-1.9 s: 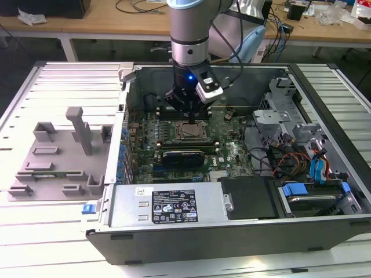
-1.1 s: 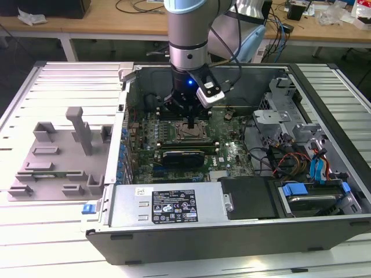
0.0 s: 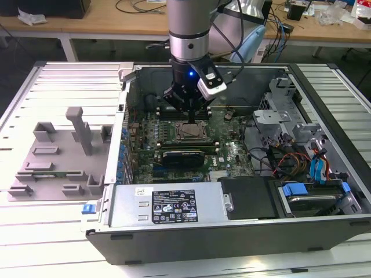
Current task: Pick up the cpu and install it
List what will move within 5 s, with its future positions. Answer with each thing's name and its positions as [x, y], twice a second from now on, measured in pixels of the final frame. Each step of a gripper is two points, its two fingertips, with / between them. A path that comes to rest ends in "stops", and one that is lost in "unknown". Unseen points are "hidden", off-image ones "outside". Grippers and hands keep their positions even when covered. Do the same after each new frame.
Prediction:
gripper: [192, 122]/[191, 122] [192, 122]/[191, 122] [192, 122]/[191, 122] [192, 122]/[191, 122] [192, 124]/[192, 124] [192, 127]/[192, 127] [192, 130]/[192, 130] [193, 132]/[192, 132] [192, 133]/[192, 133] stops

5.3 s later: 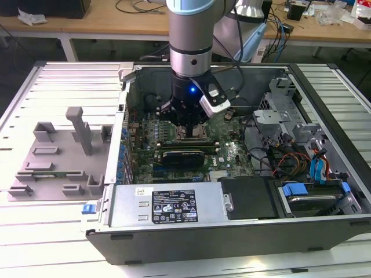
gripper: [189, 136]/[189, 136] [189, 136]/[189, 136] [189, 136]/[189, 136] [188, 136]/[188, 136] [188, 136]/[187, 136] [187, 136]/[187, 136] [187, 137]/[187, 137] [186, 137]/[186, 137] [185, 137]/[185, 137] [182, 138]/[182, 138] [181, 139]/[181, 139]

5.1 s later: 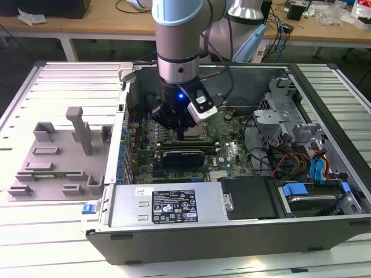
gripper: [181, 139]/[181, 139] [179, 141]/[179, 141] [179, 140]/[179, 140] [179, 140]/[179, 140] [178, 141]/[178, 141] [176, 141]/[176, 141] [176, 141]/[176, 141] [176, 141]/[176, 141] [176, 138]/[176, 138] [176, 129]/[176, 130] [181, 127]/[180, 127]

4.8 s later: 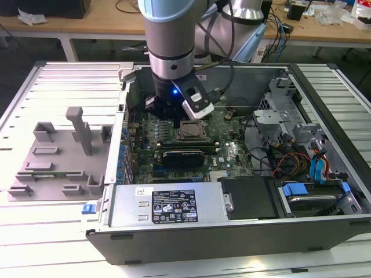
gripper: [177, 127]/[177, 127] [187, 127]/[187, 127] [188, 131]/[187, 131] [186, 134]/[186, 134] [184, 135]/[184, 135] [184, 136]/[184, 136] [180, 139]/[179, 139] [178, 142]/[178, 142] stops

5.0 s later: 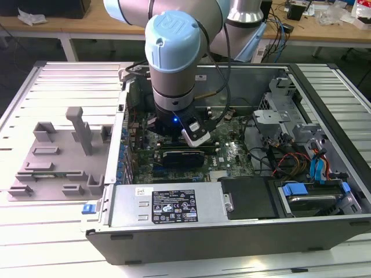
gripper: [176, 140]/[176, 140] [175, 140]/[175, 140] [175, 135]/[175, 135] [175, 131]/[175, 131] [177, 132]/[176, 132] [181, 131]/[181, 131] [184, 127]/[183, 127] [191, 128]/[191, 128] [193, 127]/[192, 127] [193, 122]/[192, 122] [193, 122]/[192, 122]

